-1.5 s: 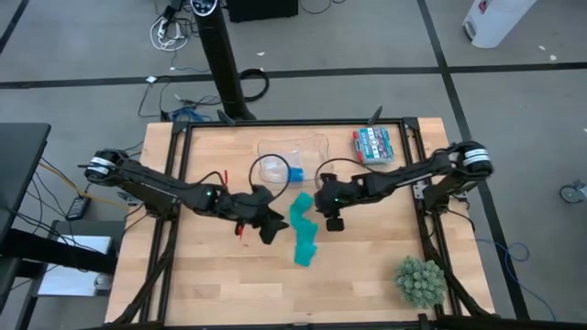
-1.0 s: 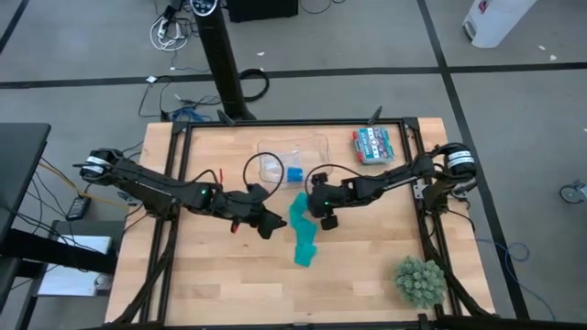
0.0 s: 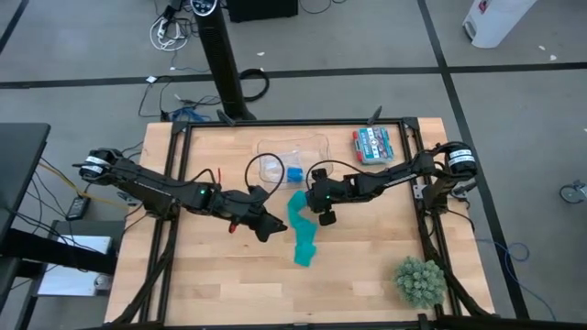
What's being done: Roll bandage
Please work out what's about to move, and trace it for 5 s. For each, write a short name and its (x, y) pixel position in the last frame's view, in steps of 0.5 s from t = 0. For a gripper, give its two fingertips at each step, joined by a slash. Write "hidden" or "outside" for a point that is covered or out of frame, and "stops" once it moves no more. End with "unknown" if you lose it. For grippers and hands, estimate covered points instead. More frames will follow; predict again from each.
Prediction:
teal bandage: (302, 228) (301, 229) (301, 229) (303, 229) (312, 242) stops
robot's left gripper: (283, 223)/(287, 228) (283, 223)/(287, 228) (283, 224)/(287, 229) (283, 221)/(287, 225) (284, 199)/(288, 203) (283, 202)/(287, 206) stops
robot's right gripper: (307, 201)/(306, 193) (306, 199)/(305, 195) (301, 198)/(301, 198) (304, 199)/(304, 199) (322, 210)/(322, 209) (336, 225)/(335, 219) (345, 234)/(344, 228) (343, 242)/(343, 233) (336, 233)/(339, 220) (343, 231)/(343, 218) (336, 226)/(336, 214)

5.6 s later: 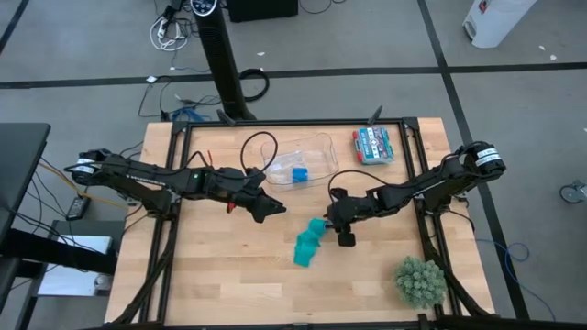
teal bandage: (309, 241) (309, 224) (310, 206) (312, 188) (314, 169) (317, 150) (314, 137) (313, 129) stops
robot's left gripper: (283, 205)/(286, 210) (288, 200)/(291, 204) (294, 154)/(295, 160) (298, 129)/(298, 136) (302, 127)/(304, 134) (301, 121)/(304, 129) (307, 123)/(309, 132) (308, 120)/(308, 120) (302, 115)/(302, 115) (305, 121)/(305, 122) (311, 132)/(311, 132)
robot's right gripper: (324, 226)/(324, 218) (318, 220)/(318, 220) (324, 178)/(324, 178) (330, 114)/(330, 114) (321, 111)/(321, 111) (337, 104)/(337, 104) (331, 96)/(331, 96) (335, 86)/(335, 86) (341, 82)/(341, 82) (339, 71)/(339, 71) (337, 73)/(337, 73)

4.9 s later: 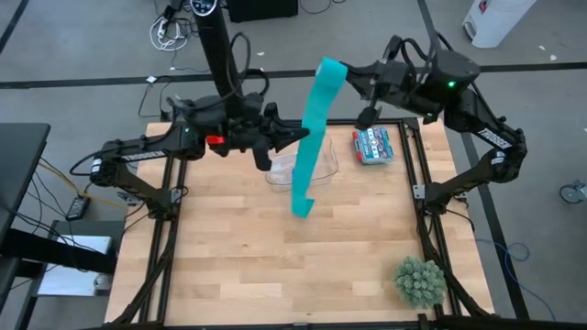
teal bandage: (314, 129) (315, 137) (315, 144) (313, 153) (310, 160) (309, 163) (309, 165) (309, 169) (312, 177) (316, 188) (313, 185)
robot's left gripper: (310, 131)/(310, 131) (312, 133)/(312, 134) (311, 127)/(311, 128) (310, 120)/(310, 120) (310, 118)/(310, 118) (310, 121)/(310, 122) (311, 125)/(311, 125) (311, 128)/(312, 132) (304, 141)/(305, 147) (296, 152)/(297, 158) (299, 144)/(301, 154)
robot's right gripper: (338, 70)/(338, 70) (344, 84)/(344, 84) (352, 97)/(352, 97) (339, 127)/(339, 127) (333, 145)/(333, 145) (323, 155)/(323, 155) (319, 158)/(319, 158) (321, 159)/(321, 159) (331, 168)/(331, 168) (331, 161)/(331, 161) (320, 160)/(320, 160)

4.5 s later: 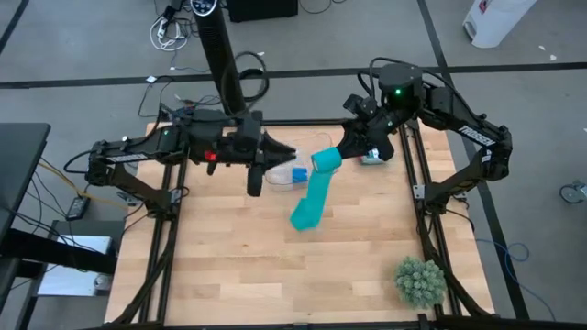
teal bandage: (316, 188) (313, 185) (310, 183) (306, 181) (302, 179) stops
robot's left gripper: (296, 152)/(297, 158) (299, 144)/(301, 154) (297, 143)/(299, 158) (298, 142)/(301, 156) (299, 144)/(299, 145) (296, 135)/(296, 136) (296, 133)/(296, 134) (296, 131)/(296, 132) (296, 133)/(296, 134) (296, 143)/(296, 143) (296, 136)/(297, 137)
robot's right gripper: (331, 161)/(331, 161) (320, 160)/(320, 160) (321, 154)/(321, 154) (313, 151)/(313, 151) (313, 150)/(312, 148) (330, 130)/(327, 122) (321, 131)/(320, 117) (311, 132)/(310, 115) (306, 136)/(305, 120) (301, 142)/(300, 132) (301, 142)/(301, 142)

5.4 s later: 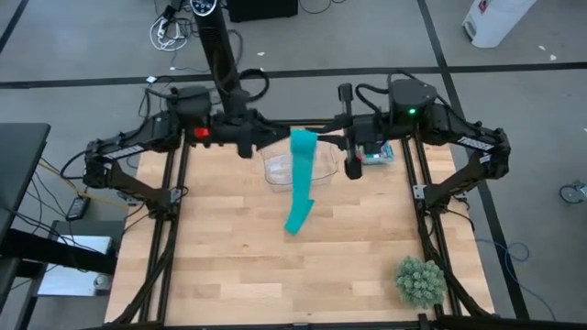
teal bandage: (301, 174) (303, 172) (305, 171) (306, 169) (307, 167) (306, 166) (304, 166) (301, 166) (299, 161) stops
robot's left gripper: (290, 126)/(290, 131) (286, 122)/(286, 137) (289, 125)/(290, 141) (293, 129)/(296, 145) (284, 118)/(288, 132) (288, 119)/(292, 134) (287, 120)/(291, 135) (289, 122)/(292, 131) (291, 125)/(291, 125) (285, 119)/(285, 119) (285, 127)/(285, 127)
robot's right gripper: (308, 139)/(308, 139) (313, 130)/(313, 130) (315, 120)/(315, 120) (307, 129)/(307, 129) (309, 128)/(309, 128) (306, 127)/(306, 127) (304, 128)/(304, 128) (301, 129)/(301, 129) (311, 124)/(308, 122) (321, 124)/(318, 116) (314, 133)/(313, 115)

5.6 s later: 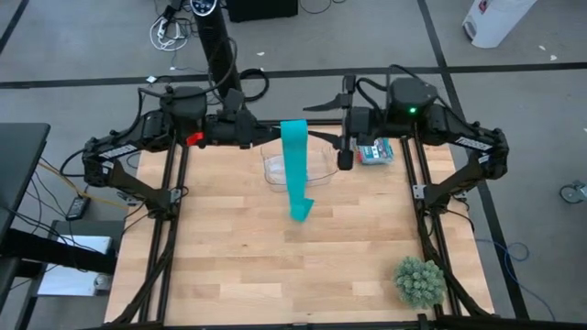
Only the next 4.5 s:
teal bandage: (296, 164) (298, 168) (298, 168) (312, 161) (310, 163) (302, 159) (297, 162) (294, 165) (287, 159) (283, 157)
robot's left gripper: (288, 134)/(288, 134) (290, 136)/(290, 136) (289, 134)/(291, 135) (279, 108)/(282, 119) (281, 116)/(285, 133) (277, 120)/(282, 137) (277, 118)/(282, 134) (283, 126)/(286, 137) (279, 125)/(280, 126) (276, 124)/(276, 125)
robot's right gripper: (304, 130)/(305, 110) (300, 133)/(299, 121) (300, 133)/(300, 133) (315, 127)/(315, 127) (312, 133)/(312, 133) (301, 126)/(301, 126) (294, 132)/(294, 132) (290, 134)/(290, 134) (304, 119)/(302, 118) (306, 148)/(302, 142)

